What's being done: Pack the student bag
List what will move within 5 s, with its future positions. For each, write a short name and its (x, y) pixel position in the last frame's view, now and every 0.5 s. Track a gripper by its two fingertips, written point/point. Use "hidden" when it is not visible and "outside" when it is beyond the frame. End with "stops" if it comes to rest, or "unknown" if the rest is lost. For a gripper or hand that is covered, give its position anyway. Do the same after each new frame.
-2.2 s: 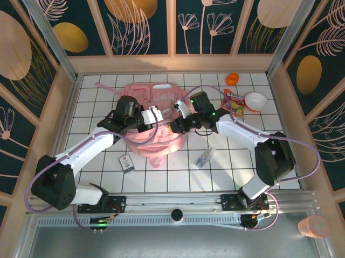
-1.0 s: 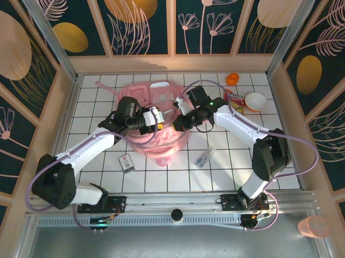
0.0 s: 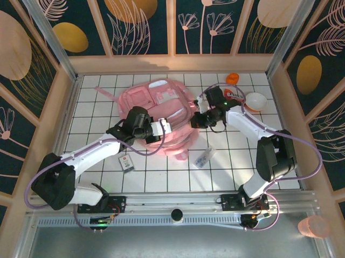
pink backpack: (159, 117) (155, 119) (154, 121) (156, 124) (159, 126) stops
robot's left gripper: (166, 129)/(166, 129) (169, 118)/(173, 133) (169, 128)/(169, 129) (170, 132)/(170, 134) (168, 128)/(170, 138) (158, 123)/(162, 138) (149, 117)/(155, 133) (145, 122)/(149, 138) (143, 129)/(146, 142) (147, 131)/(147, 131) (148, 131)/(148, 131)
robot's right gripper: (191, 126)/(191, 126) (178, 131)/(178, 131) (185, 131)/(185, 131) (191, 122)/(191, 122) (193, 115)/(198, 115) (199, 114)/(206, 111) (180, 131)/(185, 124) (176, 132)/(178, 123) (177, 133)/(179, 125) (182, 128)/(184, 120) (178, 131)/(178, 124)

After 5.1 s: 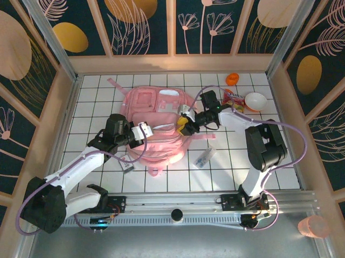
pink backpack: (159, 126) (159, 126) (160, 126) (161, 125) (164, 123) (168, 123) stops
robot's left gripper: (148, 131)/(148, 131) (149, 131)/(149, 131) (149, 131)/(149, 131) (149, 130)/(149, 130) (152, 124)/(152, 124) (163, 125)/(165, 127) (158, 116)/(168, 119) (155, 120)/(165, 120) (161, 137)/(171, 139) (154, 138)/(164, 139) (153, 137)/(163, 138)
robot's right gripper: (177, 131)/(177, 125) (178, 134)/(178, 128) (176, 133)/(176, 126) (177, 131)/(177, 131) (175, 128)/(175, 128) (177, 130)/(177, 130) (169, 135)/(169, 135) (167, 132)/(176, 135) (180, 134)/(188, 122) (181, 134)/(183, 122) (182, 138)/(182, 126)

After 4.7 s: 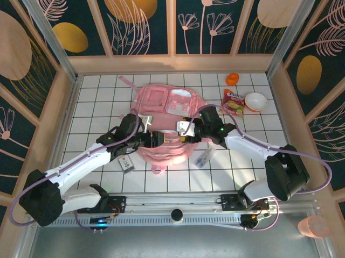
pink backpack: (168, 124) (168, 124) (168, 124) (167, 124) (166, 125) (166, 125) (168, 125) (173, 125) (175, 125) (175, 125) (178, 127)
robot's left gripper: (153, 137)/(163, 137) (153, 137)/(163, 138) (153, 137)/(163, 138) (156, 134)/(165, 135) (158, 135)/(167, 136) (165, 132)/(168, 132) (152, 127)/(152, 127) (146, 127)/(146, 127) (149, 128)/(149, 128) (146, 124)/(146, 124) (148, 120)/(149, 121)
robot's right gripper: (181, 137)/(182, 125) (179, 140)/(179, 127) (178, 142)/(177, 132) (175, 130)/(175, 130) (174, 130)/(174, 130) (174, 128)/(174, 127) (179, 124)/(179, 124) (177, 130)/(179, 120) (161, 129)/(165, 119) (165, 125)/(165, 124) (173, 124)/(173, 124)

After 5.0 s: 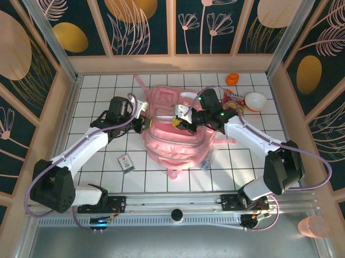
pink backpack: (178, 127) (179, 128) (177, 128) (174, 128) (171, 128) (171, 129) (172, 129) (172, 129) (171, 129) (170, 126) (168, 124)
clear plastic stationery packet: (208, 159) (210, 159) (210, 159) (210, 159) (210, 159) (210, 159) (208, 146) (204, 124) (198, 112) (188, 115) (177, 118)
robot's left gripper: (148, 120)/(149, 121) (143, 105)/(151, 116) (161, 119)/(163, 126) (151, 113)/(151, 113) (148, 109)/(148, 109) (152, 111)/(152, 111) (156, 114)/(156, 114) stops
robot's right gripper: (173, 124)/(173, 124) (171, 123)/(171, 122) (168, 124)/(168, 124) (179, 118)/(184, 111) (208, 146)/(217, 150) (207, 155)/(219, 161) (210, 158)/(217, 162) (210, 132)/(217, 133) (182, 125)/(185, 116) (174, 125)/(175, 115) (175, 123)/(177, 112)

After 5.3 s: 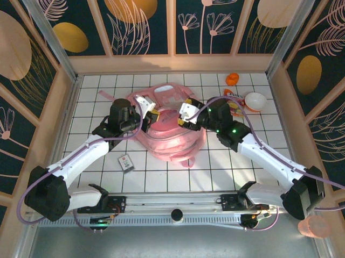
clear plastic stationery packet: (171, 119) (171, 119) (175, 114) (173, 113) (172, 113) (172, 113) (172, 113) (164, 113) (163, 115) (162, 117) hidden
small white and black box: (126, 163) (126, 163) (126, 163) (126, 163) (126, 163) (129, 157) (133, 146) (143, 123) (148, 120) (155, 118) (164, 116)
robot's left gripper: (158, 112)/(158, 112) (158, 113)/(159, 113) (129, 115)/(142, 113) (117, 155)/(131, 147) (117, 162)/(130, 155) (118, 162)/(127, 157) (125, 143)/(132, 138) (134, 120)/(140, 113) (141, 120)/(145, 113) (146, 118)/(150, 109) (147, 117)/(151, 108)
robot's right gripper: (179, 118)/(184, 104) (171, 108)/(171, 108) (176, 101)/(176, 100) (173, 100)/(174, 100) (171, 101)/(172, 101) (171, 101)/(172, 101) (172, 101)/(172, 101) (164, 101)/(164, 100) (158, 101)/(158, 101) stops

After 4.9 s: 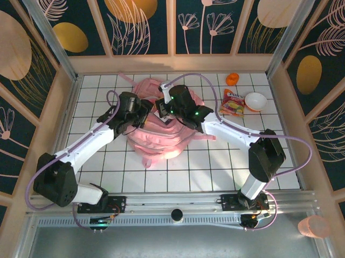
pink backpack: (164, 119) (165, 120) (167, 124) (170, 127) stops
clear plastic stationery packet: hidden hidden (166, 121) (173, 124) (175, 125) (176, 125) (176, 125) (176, 126) (176, 127) hidden hidden
small white and black box: (163, 117) (167, 117) (174, 120) (182, 122) (184, 123) (184, 122) (185, 122) (185, 123) (185, 124) hidden hidden
robot's left gripper: (146, 117)/(151, 107) (150, 118)/(153, 113) (135, 118)/(143, 114) (143, 122)/(151, 133) (149, 128)/(152, 136) (150, 132)/(151, 133) (150, 130)/(153, 137) (153, 134)/(154, 138) stops
robot's right gripper: (157, 101)/(157, 101) (156, 103)/(156, 103) (169, 111)/(169, 111) (179, 119)/(179, 119) (179, 120)/(179, 119) (178, 116)/(178, 116) (179, 121)/(179, 121) (179, 121)/(179, 120) (179, 119)/(179, 118) (178, 119)/(183, 113) (172, 140)/(178, 145)

